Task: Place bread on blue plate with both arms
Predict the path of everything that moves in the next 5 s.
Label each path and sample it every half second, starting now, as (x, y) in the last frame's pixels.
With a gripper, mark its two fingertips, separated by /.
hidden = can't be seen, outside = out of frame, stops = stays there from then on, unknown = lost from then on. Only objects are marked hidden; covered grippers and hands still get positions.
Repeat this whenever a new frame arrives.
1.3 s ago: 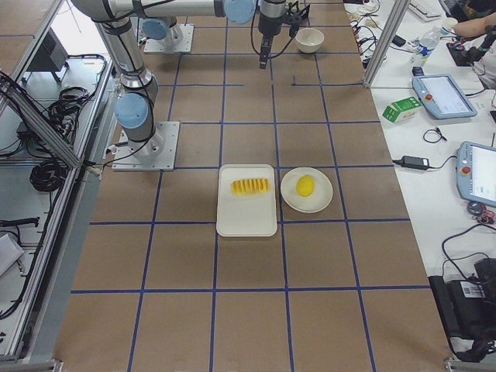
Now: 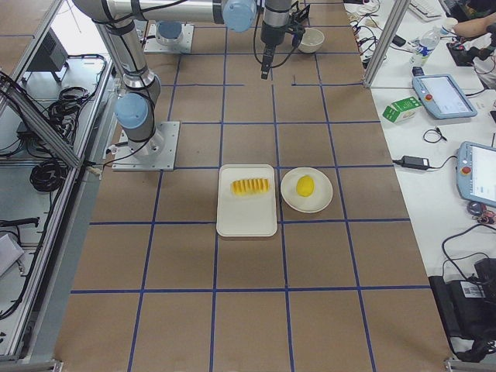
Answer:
ridged yellow bread: (250, 186) (250, 186) (250, 186) (250, 186) (250, 186) (250, 186) (250, 186) (252, 183) (260, 165) (272, 139) (276, 120)
blue plate: hidden hidden hidden hidden hidden hidden hidden hidden hidden (255, 25) (260, 44)
right gripper: (264, 79)/(265, 74) (263, 104)/(264, 98) (261, 129)/(263, 123) (259, 155)/(261, 148) (257, 180)/(259, 173) (256, 192)/(258, 183) (256, 193)/(257, 186) (258, 187)/(259, 181) (266, 168)/(268, 162) (278, 142)/(279, 136) (282, 122)/(283, 117)
left gripper: outside outside outside outside outside outside outside outside outside (251, 18)/(250, 15) (254, 36)/(254, 33)

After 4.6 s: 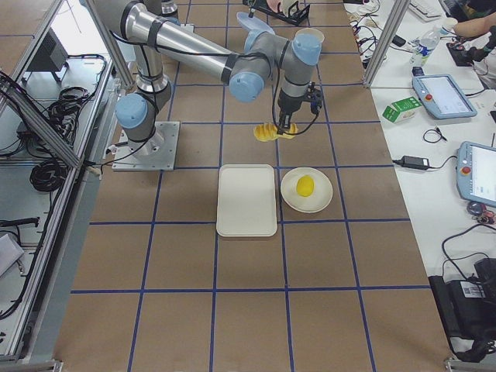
ridged yellow bread: (275, 132) (276, 115) (276, 99) (276, 86) (275, 74) (270, 74) (268, 79) (267, 83) stops
blue plate: (255, 25) (262, 51) (267, 71) (267, 77) (267, 82) stops
right gripper: (281, 134)/(283, 129) (282, 117)/(283, 112) (282, 101)/(283, 96) (281, 88)/(282, 83) (279, 75)/(280, 71) (275, 77)/(275, 72) (272, 80)/(273, 75) (270, 84)/(271, 79) (269, 80)/(270, 75) (269, 76)/(269, 71) (268, 72)/(269, 67)
left gripper: (251, 18)/(250, 15) (255, 43)/(255, 40) (258, 60)/(258, 57) outside outside outside outside outside outside outside outside

